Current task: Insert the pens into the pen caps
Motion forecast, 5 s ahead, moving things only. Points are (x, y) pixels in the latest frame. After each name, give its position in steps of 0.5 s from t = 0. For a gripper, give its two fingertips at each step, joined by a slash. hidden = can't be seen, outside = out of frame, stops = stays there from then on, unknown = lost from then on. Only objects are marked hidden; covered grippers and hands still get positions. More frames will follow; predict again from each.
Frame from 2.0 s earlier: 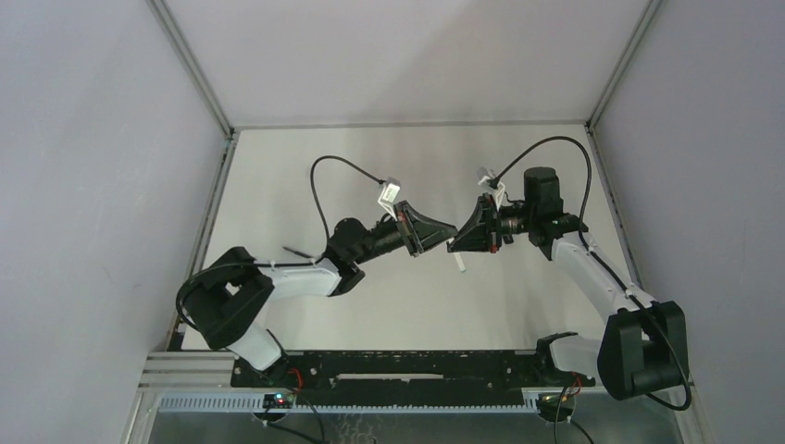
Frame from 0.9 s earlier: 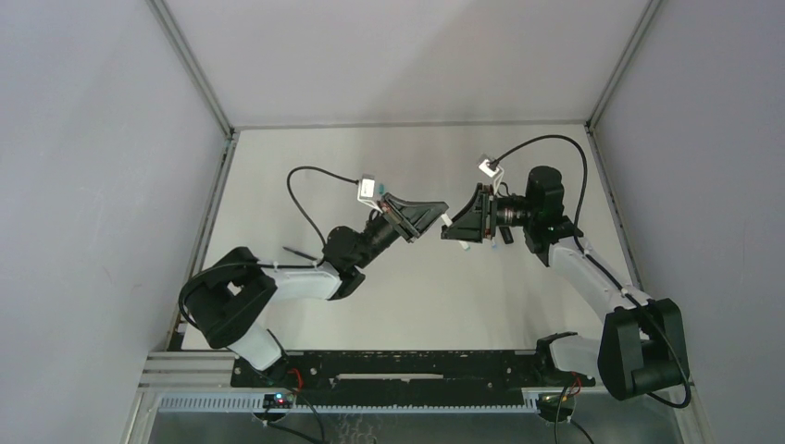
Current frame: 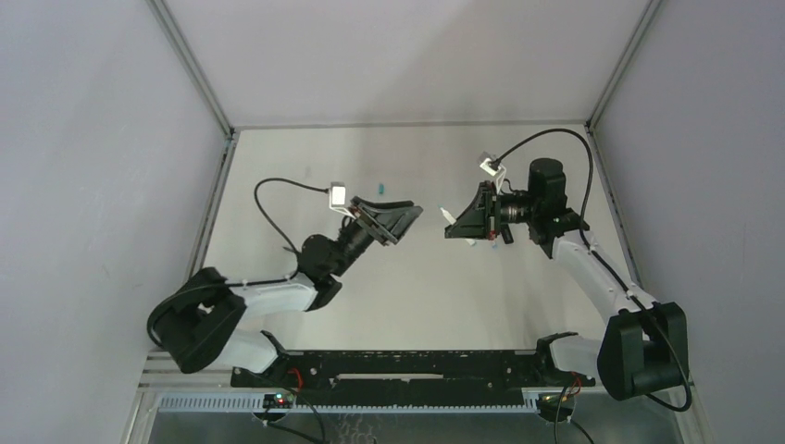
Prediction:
white marker pen: (457, 226) (461, 224) (465, 223) (467, 222) (467, 222) (468, 222) (470, 221) (472, 220) (473, 220) (466, 239) (460, 242)
teal pen cap: (381, 189) (381, 189) (381, 189) (381, 189) (381, 191) (363, 232) (363, 244) (362, 256) (362, 266) (393, 230) (423, 198)
robot's left gripper: (409, 201)/(417, 206) (373, 181)/(397, 178) (372, 192)/(384, 190) (376, 186)/(383, 185) (379, 190)/(381, 190) (361, 248)/(363, 249) (360, 265)/(366, 267) (360, 265)/(366, 268) (362, 266)/(364, 267) (389, 225)/(391, 225) (422, 195)/(423, 195)
robot's right gripper: (446, 232)/(446, 231) (453, 232)/(453, 231) (457, 229)/(457, 228) (457, 229)/(457, 228) (458, 228)/(458, 228) (458, 228)/(458, 227) (459, 228)/(459, 227) (461, 227)/(461, 226) (464, 227)/(464, 226) (455, 251)/(454, 250) (447, 246)/(447, 245)

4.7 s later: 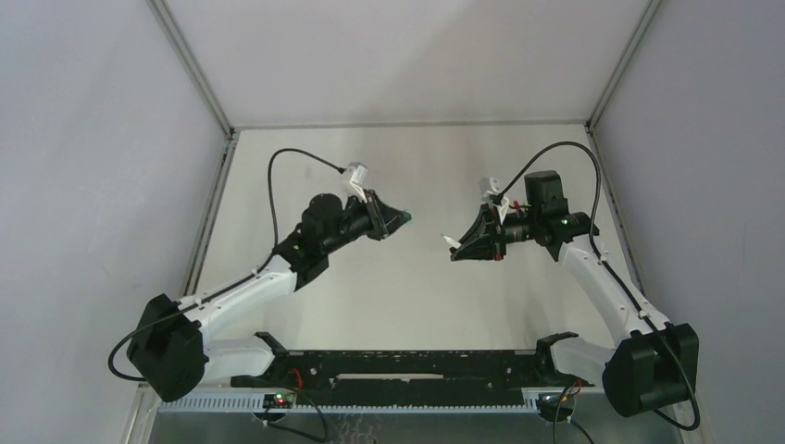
white marker pen: (462, 247) (459, 238) (457, 231) (458, 230) (459, 228) (461, 229) (462, 231) (464, 242) stops
teal pen cap: (406, 216) (427, 201) (436, 209) (440, 211) (445, 209) (445, 208) (444, 209) (444, 223) stops
robot's left gripper: (406, 214)/(408, 214) (426, 197)/(427, 197) (432, 203)/(433, 203) (437, 204)/(438, 204) (444, 204)/(445, 204) (452, 217)/(458, 219) (424, 232)/(437, 241) (404, 200)/(419, 215) (436, 202)/(441, 209) (444, 205)/(448, 211) (450, 211)/(451, 212)
robot's right gripper: (451, 254)/(451, 253) (447, 239)/(447, 237) (446, 234)/(446, 233) (446, 233)/(446, 233) (447, 231)/(448, 231) (449, 230)/(450, 229) (450, 236)/(450, 235) (452, 248)/(452, 247) stops

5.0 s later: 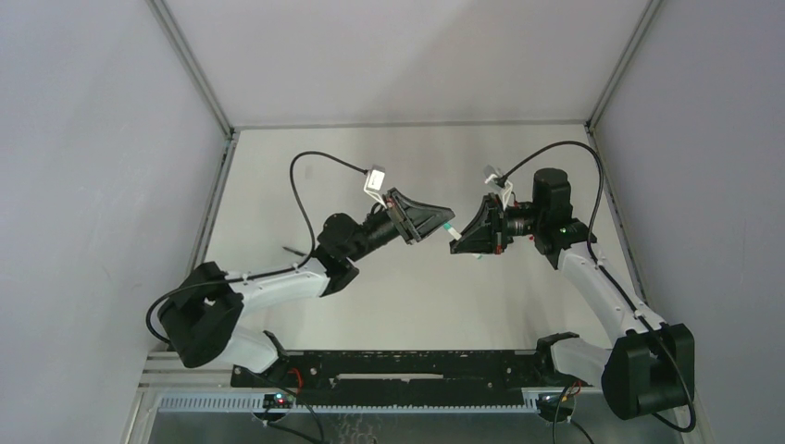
white marker pen: (464, 242) (466, 237) (474, 237) (481, 230) (485, 227) (488, 224) (487, 217) (490, 213) (492, 211) (490, 208) (489, 203)
teal pen cap: (445, 224) (450, 218) (458, 217) (466, 208) (472, 205) (477, 201) (477, 194) (480, 189) (482, 186) (480, 185) (478, 180)
robot's left gripper: (450, 211)/(451, 212) (452, 206)/(452, 206) (461, 205)/(461, 205) (472, 197)/(473, 197) (485, 197)/(486, 197) (484, 191)/(484, 191) (485, 181)/(485, 181) (488, 184)/(489, 184) (489, 175)/(489, 174) (490, 178)/(490, 178) (475, 212)/(487, 212)
robot's right gripper: (451, 247)/(451, 246) (451, 242)/(451, 241) (461, 237)/(462, 237) (467, 232)/(467, 231) (476, 229)/(477, 229) (475, 222)/(475, 222) (474, 214)/(474, 214) (479, 214)/(480, 214) (478, 206)/(478, 206) (478, 209)/(479, 209) (471, 216)/(472, 215)

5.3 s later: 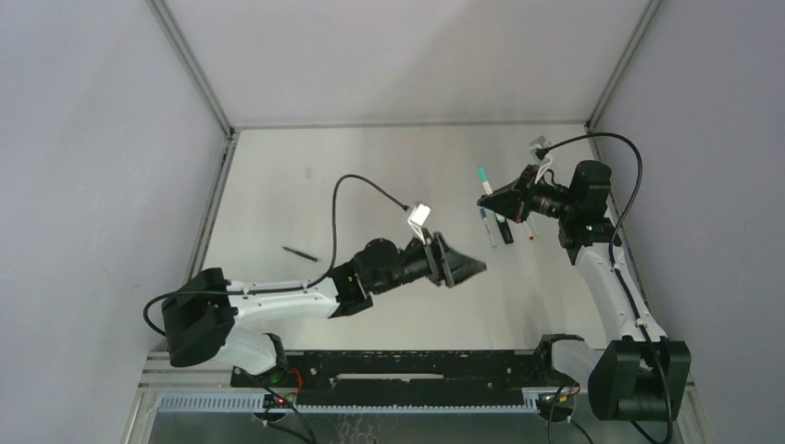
white marker pen: (493, 197) (494, 206) (513, 209) (522, 213) (521, 219) (513, 228) stops
teal pen cap: (482, 173) (482, 184) (504, 187) (513, 194) (513, 203) (507, 211) stops
robot's left gripper: (470, 256)/(482, 261) (424, 242)/(437, 252) (392, 231)/(410, 237) (377, 232)/(396, 237) (371, 228)/(390, 232) (368, 229)/(388, 233) (357, 221)/(379, 224) (314, 182)/(338, 176) (298, 162)/(314, 154) (302, 161)/(314, 157) (303, 171)/(312, 167)
robot's right gripper: (480, 200)/(480, 199) (483, 207)/(484, 206) (507, 204)/(509, 204) (519, 218)/(521, 218) (517, 223)/(521, 223) (515, 224)/(521, 224) (516, 213)/(522, 212) (503, 191)/(513, 185) (492, 201)/(499, 193) stops

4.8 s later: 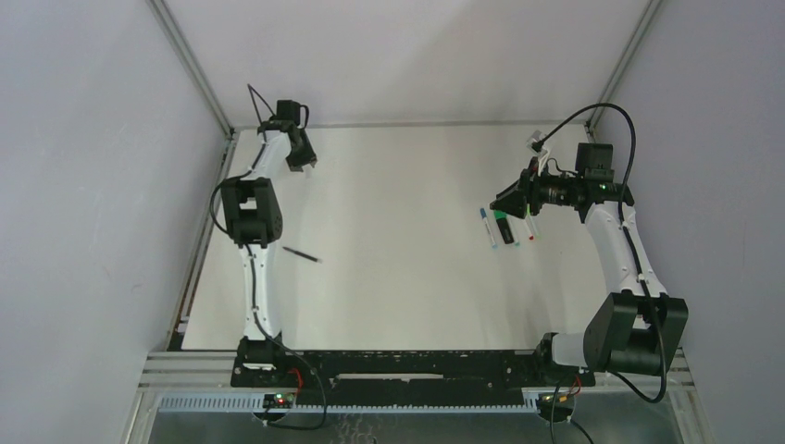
clear pen cap: (308, 172) (308, 172) (313, 181) (326, 199) (350, 226) (361, 238) stops
robot's left gripper: (302, 169)/(312, 165) (303, 173)/(309, 169) (306, 175)/(309, 173) (337, 214)/(340, 213) (360, 238)/(368, 236) (345, 225)/(358, 223) (320, 252)/(327, 248) (303, 259)/(317, 247) (303, 258)/(312, 250) stops

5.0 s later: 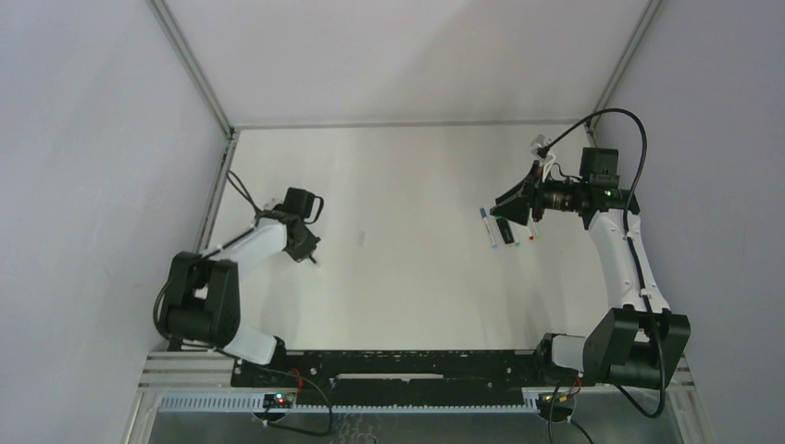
thin dark pen: (303, 251) (373, 234) (443, 216) (452, 217) (461, 218) (463, 225) (466, 232) (466, 227) (466, 220) stops
robot's left gripper: (309, 254)/(309, 254) (371, 223)/(371, 223) (442, 223)/(442, 223) (457, 222)/(457, 222) (460, 224)/(460, 224) (460, 234)/(466, 243) (471, 244)/(474, 249) (472, 233)/(472, 233) (474, 230)/(474, 230) (475, 231)/(475, 231) (478, 234)/(479, 236)
robot's right gripper: (491, 211)/(497, 201) (478, 225)/(482, 212) (466, 216)/(469, 203) (455, 218)/(457, 210) (456, 213)/(456, 212) (459, 222)/(459, 222) (460, 227)/(460, 227) (458, 231)/(457, 223) (455, 220)/(455, 214) stops

